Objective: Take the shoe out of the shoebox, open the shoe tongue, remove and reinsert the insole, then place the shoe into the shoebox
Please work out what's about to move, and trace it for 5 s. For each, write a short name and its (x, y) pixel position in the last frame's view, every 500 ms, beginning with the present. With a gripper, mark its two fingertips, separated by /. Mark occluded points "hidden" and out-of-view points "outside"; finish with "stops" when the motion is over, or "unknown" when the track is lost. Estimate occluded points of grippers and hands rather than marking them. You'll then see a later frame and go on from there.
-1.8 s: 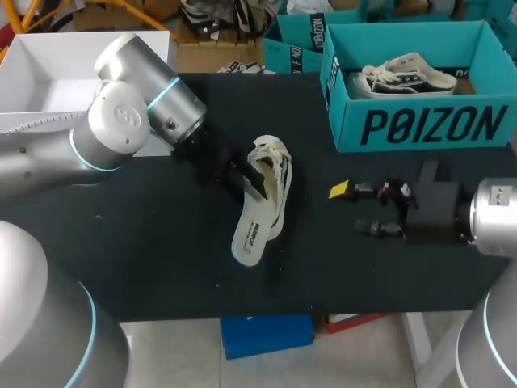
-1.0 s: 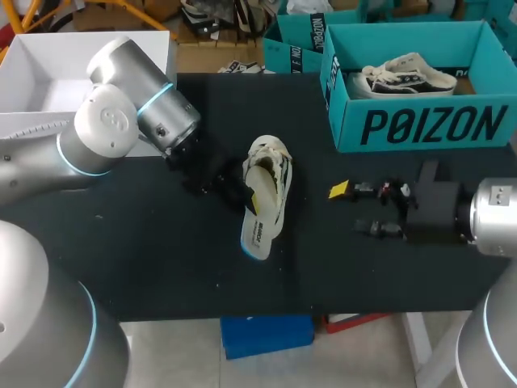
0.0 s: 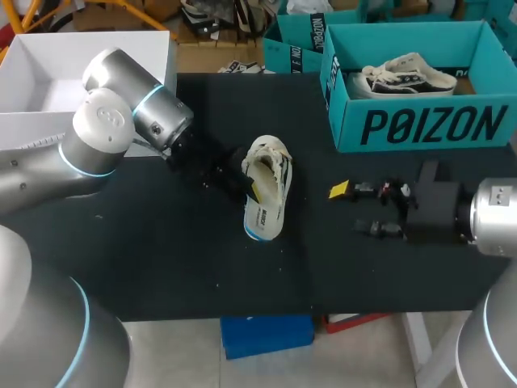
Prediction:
white insole with blue edge: (263, 199) (263, 196) (264, 192) (263, 199) (263, 198) (264, 193) (262, 194) (263, 193) (263, 192) stops
robot's left gripper: (260, 202)/(259, 204) (262, 195)/(261, 197) (263, 196)/(262, 198) (260, 205)/(259, 207) (262, 201)/(261, 202) (263, 198)/(262, 200) (271, 187)/(259, 201) (271, 199)/(255, 215) (261, 209)/(259, 211) (262, 204)/(260, 206) (263, 202)/(261, 203)

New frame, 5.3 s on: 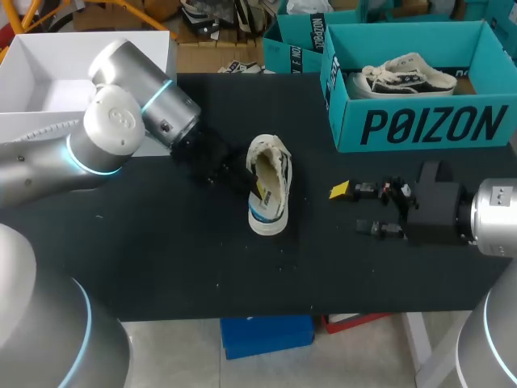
robot's left gripper: (263, 198)/(261, 200) (267, 201)/(263, 204) (272, 199)/(254, 213) (268, 209)/(265, 211) (269, 215)/(266, 217) (271, 214)/(268, 216) (266, 207)/(263, 209) (264, 200)/(261, 202) (271, 188)/(249, 203) (272, 186)/(243, 204) (263, 200)/(258, 202)

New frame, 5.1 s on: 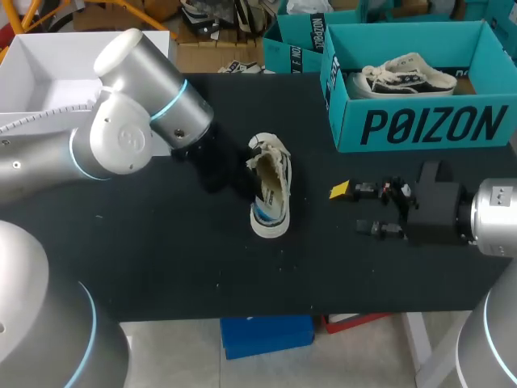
white insole with blue edge: (267, 187) (268, 189) (269, 192) (270, 194) (269, 195) (269, 195) (267, 195) (267, 195) (268, 198) (270, 202) (271, 209)
robot's left gripper: (264, 200)/(262, 201) (271, 206)/(269, 207) (281, 213)/(273, 218) (282, 184)/(252, 204) (273, 191)/(259, 199) (271, 191)/(257, 198) (268, 191)/(255, 199) (263, 190)/(257, 194) (265, 197)/(264, 198) (265, 203)/(265, 203) (265, 207)/(265, 208)

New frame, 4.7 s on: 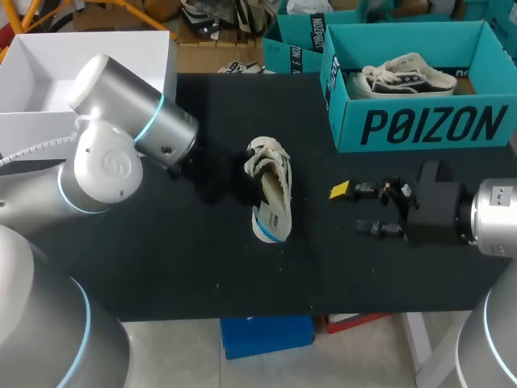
white insole with blue edge: (271, 204) (271, 212) (270, 217) (269, 205) (271, 207) (270, 208) (269, 208) (269, 205) (267, 200) (267, 194) (266, 193)
robot's left gripper: (269, 203)/(268, 203) (264, 207)/(264, 208) (262, 213)/(261, 214) (262, 198)/(261, 199) (266, 205)/(265, 205) (262, 206)/(262, 207) (261, 207)/(260, 208) (263, 203)/(262, 204) (260, 198)/(259, 199) (262, 190)/(261, 190) (271, 185)/(257, 197)

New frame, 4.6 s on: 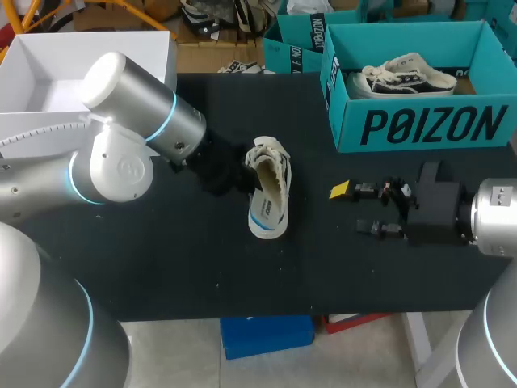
robot's left gripper: (262, 189)/(261, 190) (272, 186)/(257, 199) (271, 197)/(260, 206) (264, 201)/(262, 203) (266, 196)/(264, 198) (265, 191)/(263, 193) (277, 189)/(264, 199) (270, 201)/(263, 208) (268, 203)/(266, 205) (270, 199)/(267, 201) (279, 200)/(270, 206)

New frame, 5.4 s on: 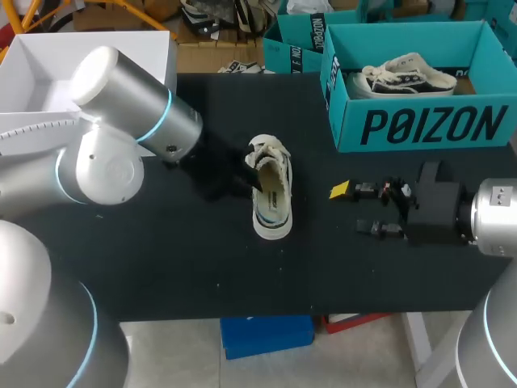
robot's left gripper: (264, 189)/(255, 195) (256, 202)/(256, 202) (265, 207)/(265, 207) (269, 211)/(269, 211) (274, 211)/(274, 211) (270, 197)/(270, 197) (252, 184)/(252, 185) (254, 179)/(233, 185) (252, 164)/(238, 168) (255, 155)/(255, 155) (266, 165)/(266, 165)

